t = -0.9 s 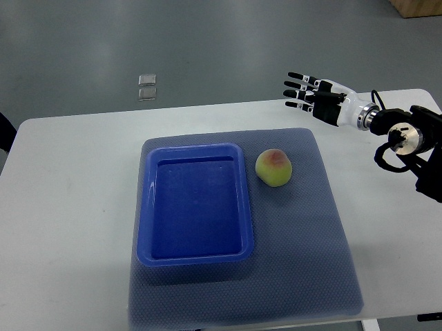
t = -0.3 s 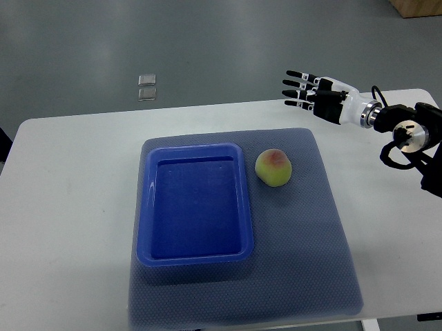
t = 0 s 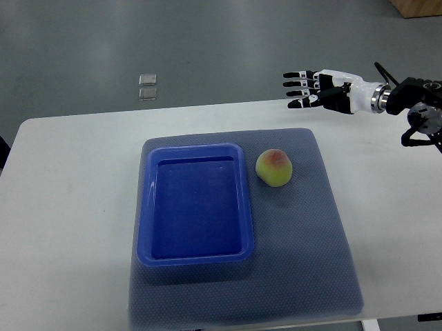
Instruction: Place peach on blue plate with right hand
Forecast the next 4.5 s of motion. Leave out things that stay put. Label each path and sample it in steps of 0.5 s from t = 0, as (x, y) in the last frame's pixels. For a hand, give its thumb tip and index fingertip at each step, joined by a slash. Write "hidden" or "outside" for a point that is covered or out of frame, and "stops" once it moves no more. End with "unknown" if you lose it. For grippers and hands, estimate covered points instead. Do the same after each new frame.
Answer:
yellow-red peach: (274, 168) (274, 168) (274, 168) (273, 168) (273, 168) (261, 156) (203, 176) (189, 197) (189, 205) (189, 205)
black and white robot hand: (304, 101)/(288, 105) (285, 132)/(267, 97) (289, 154)/(262, 121) (292, 182)/(262, 148) (280, 186)/(251, 151) (264, 176)/(239, 146) (209, 196)/(180, 169) (199, 216)/(162, 186) (194, 183)/(171, 151) (236, 123)/(227, 116)

